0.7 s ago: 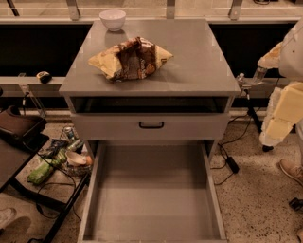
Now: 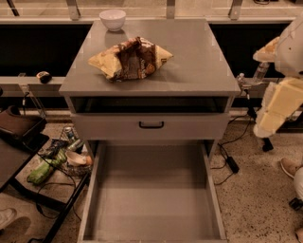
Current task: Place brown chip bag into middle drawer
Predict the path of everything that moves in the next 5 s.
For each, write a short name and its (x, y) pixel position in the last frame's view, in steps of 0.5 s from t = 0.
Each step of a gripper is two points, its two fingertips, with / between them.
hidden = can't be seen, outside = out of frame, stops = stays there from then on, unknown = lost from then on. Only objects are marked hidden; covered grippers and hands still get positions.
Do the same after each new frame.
brown chip bag: (131, 60) (131, 60) (131, 60) (131, 60) (130, 63) (128, 66) (132, 67) (141, 72) (153, 87) (164, 111) (174, 147)
robot gripper with yellow fingers: (259, 134)/(254, 57) (236, 95)/(233, 31) (202, 79)/(201, 26) (162, 73)/(164, 31) (143, 79)/(147, 41) (136, 83)/(142, 54) (138, 76)/(143, 61) (145, 78)/(149, 67) (156, 95)/(160, 82) (167, 121)/(170, 108) (175, 154)/(179, 143)

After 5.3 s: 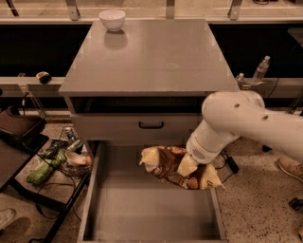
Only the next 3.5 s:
brown chip bag: (180, 168) (182, 176) (182, 177) (182, 177) (180, 184) (176, 196) (175, 199) (175, 199)
robot gripper with yellow fingers: (181, 174)/(184, 164) (184, 182)/(185, 173) (183, 183)/(185, 174) (183, 183)/(184, 174) (180, 187)/(183, 172) (176, 193)/(181, 169) (177, 197)/(183, 166) (179, 200)/(185, 164)

